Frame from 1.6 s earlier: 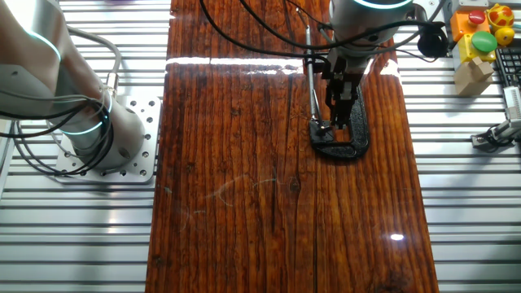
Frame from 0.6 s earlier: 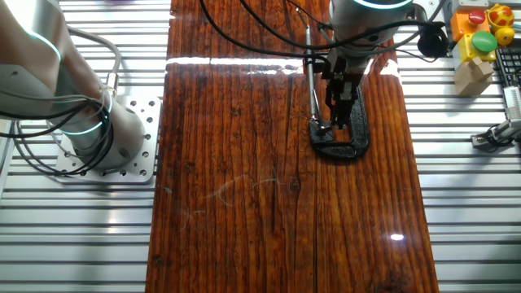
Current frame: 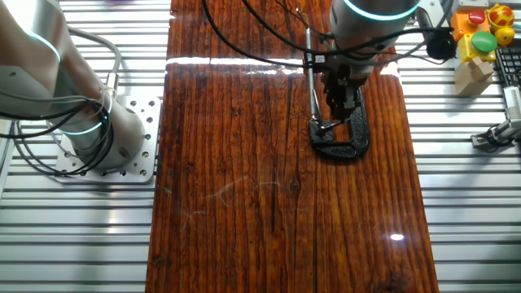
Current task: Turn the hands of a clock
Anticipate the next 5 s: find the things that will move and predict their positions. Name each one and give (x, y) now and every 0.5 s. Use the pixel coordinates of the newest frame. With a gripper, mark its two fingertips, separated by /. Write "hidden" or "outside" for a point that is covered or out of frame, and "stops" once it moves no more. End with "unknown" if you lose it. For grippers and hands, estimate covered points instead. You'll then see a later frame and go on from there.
gripper: (328, 90)/(336, 121) (331, 105)/(332, 109) (331, 106)/(331, 106) (331, 106)/(331, 106) (333, 98)/(333, 98) (328, 96)/(328, 96) stops

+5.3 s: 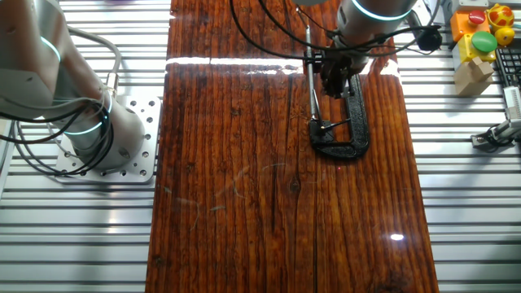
gripper: (325, 95)/(325, 95) (320, 97)/(320, 97) (314, 100)/(314, 100) (311, 99)/(311, 99) (311, 98)/(311, 98) (311, 98)/(311, 98) (311, 99)/(311, 99) (310, 99)/(310, 99) (309, 100)/(309, 100) (309, 100)/(309, 100) (313, 101)/(313, 101)

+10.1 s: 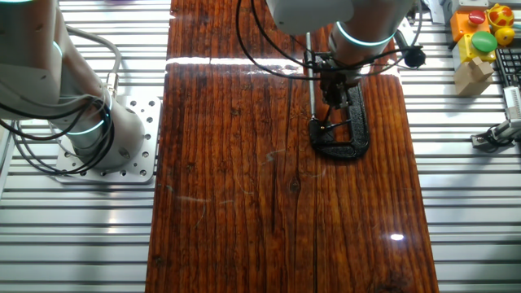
long silver clock hand: (329, 111) (331, 112) (333, 113) (335, 114) (336, 115) (337, 116) (338, 118) (340, 119) (341, 121) stops
gripper: (327, 103)/(327, 103) (328, 105)/(328, 105) (330, 109)/(330, 109) (331, 111)/(331, 111) (333, 114)/(333, 114) (334, 115)/(334, 115) (335, 117)/(335, 117) (336, 119)/(336, 119) (338, 120)/(338, 120) stops

